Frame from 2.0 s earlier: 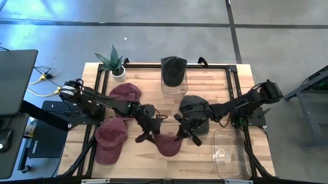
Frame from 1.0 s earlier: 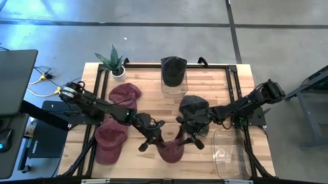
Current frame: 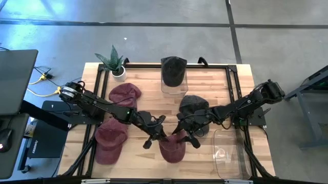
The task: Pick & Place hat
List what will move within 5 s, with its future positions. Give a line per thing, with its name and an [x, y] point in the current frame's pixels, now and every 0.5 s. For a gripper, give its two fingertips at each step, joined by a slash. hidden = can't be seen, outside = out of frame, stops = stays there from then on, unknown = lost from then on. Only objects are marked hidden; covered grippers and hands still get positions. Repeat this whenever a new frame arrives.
maroon baseball cap: [173, 146] [174, 146] [192, 143] [211, 140] [221, 145] [227, 147] [227, 145] [230, 143] stops
robot's left gripper: [169, 140]/[169, 141] [169, 139]/[168, 140] [158, 134]/[156, 139] [158, 130]/[157, 135] [159, 129]/[158, 135] stops
robot's right gripper: [175, 143]/[172, 135] [174, 138]/[173, 137] [187, 133]/[186, 132] [214, 140]/[214, 139] [229, 145]/[229, 144] [229, 145]/[229, 144] [227, 141]/[227, 140] [228, 132]/[230, 124] [230, 133]/[231, 125] [224, 130]/[223, 123] [197, 123]/[198, 116]

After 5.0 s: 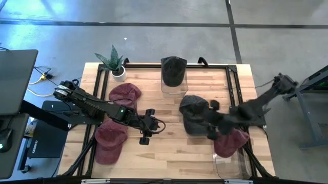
dark gray baseball cap: [195, 114] [195, 115] [195, 116] [181, 109] [173, 117] [173, 136] [169, 142] [168, 143] [167, 144] [166, 147] [167, 150]
robot's left gripper: [159, 128]/[159, 133] [157, 127]/[156, 132] [157, 127]/[156, 132] [155, 122]/[155, 127] [159, 124]/[158, 130] [159, 127]/[158, 133] [156, 132]/[155, 138] [155, 132]/[154, 138] [160, 132]/[160, 138] [167, 129]/[166, 135] [171, 124]/[170, 128]
robot's right gripper: [197, 123]/[198, 116] [197, 108]/[197, 99] [197, 108]/[197, 105] [187, 109]/[187, 108] [177, 128]/[177, 127] [175, 136]/[175, 135] [173, 130]/[171, 125] [181, 137]/[179, 131] [180, 142]/[175, 135] [179, 142]/[176, 138] [181, 146]/[181, 146]

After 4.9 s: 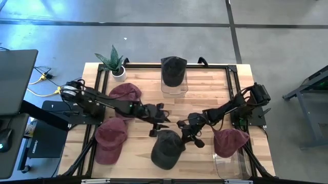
dark gray baseball cap: [167, 149] [167, 152] [174, 159] [173, 156] [174, 155] [180, 156] [171, 145] [164, 139] stops
robot's left gripper: [170, 122]/[169, 127] [174, 133]/[171, 137] [164, 145]/[160, 147] [166, 134]/[163, 137] [170, 139]/[168, 143] [169, 150]/[167, 152] [165, 129]/[165, 129] [161, 123]/[161, 124] [162, 131]/[162, 132] [161, 133]/[161, 134] [149, 154]/[149, 154]
robot's right gripper: [181, 146]/[180, 145] [181, 147]/[181, 147] [182, 146]/[182, 145] [179, 142]/[179, 141] [179, 142]/[179, 141] [182, 141]/[182, 140] [177, 138]/[177, 138] [178, 140]/[177, 138] [181, 146]/[177, 138] [181, 148]/[180, 147] [177, 144]/[177, 144]

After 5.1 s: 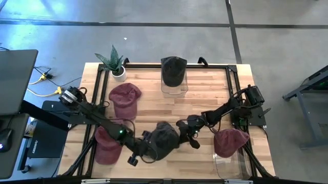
dark gray baseball cap: [163, 141] [163, 141] [165, 142] [168, 144] [168, 145] [170, 147] [175, 149] [175, 149] [173, 155] [173, 157] [173, 158]
robot's left gripper: [150, 152]/[150, 153] [152, 149]/[152, 150] [152, 147]/[152, 148] [151, 145]/[151, 145] [152, 130]/[152, 131] [166, 129]/[165, 129] [162, 137]/[161, 137] [164, 130]/[163, 131] [169, 136]/[161, 142] [167, 139]/[158, 144] [164, 138]/[156, 143]
robot's right gripper: [178, 145]/[177, 144] [180, 150]/[177, 143] [176, 146]/[176, 145] [181, 146]/[181, 146] [181, 148]/[181, 148] [186, 147]/[185, 146] [188, 139]/[186, 134] [186, 141]/[184, 136] [186, 141]/[184, 137] [181, 143]/[177, 138] [184, 149]/[178, 146]

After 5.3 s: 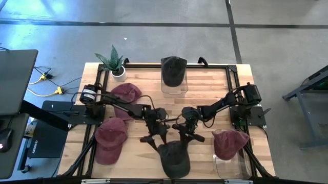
robot's left gripper: [165, 145]/[157, 151] [170, 143]/[162, 150] [168, 151]/[159, 155] [171, 147]/[165, 153] [166, 155]/[159, 157] [166, 154]/[163, 155] [162, 156]/[160, 156] [169, 152]/[168, 153] [165, 154]/[163, 155] [165, 154]/[164, 155] [168, 153]/[167, 154]
robot's right gripper: [182, 148]/[181, 147] [181, 148]/[180, 147] [185, 150]/[184, 149] [183, 149]/[181, 148] [188, 150]/[187, 149] [190, 153]/[187, 150] [198, 160]/[193, 157] [186, 155]/[182, 151] [194, 161]/[189, 159] [185, 156]/[182, 152] [177, 150]/[174, 146]

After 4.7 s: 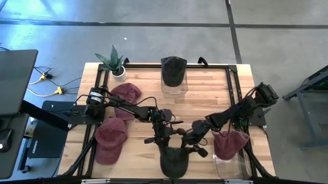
dark gray baseball cap: [174, 161] [174, 159] [174, 156] [177, 148] [180, 141] [178, 98] [175, 71] stops
robot's left gripper: [167, 154]/[165, 154] [170, 151]/[169, 151] [173, 147]/[172, 148] [170, 140]/[169, 140] [161, 131]/[161, 132] [160, 137]/[160, 139] stops
robot's right gripper: [183, 156]/[179, 152] [177, 152]/[174, 147] [174, 148]/[172, 142] [174, 143]/[173, 142] [179, 136]/[179, 135] [182, 95]/[182, 94] [174, 70]/[174, 69] [171, 72]/[171, 71] [172, 69]/[171, 64] [178, 72]/[178, 66] [186, 73]/[186, 70]

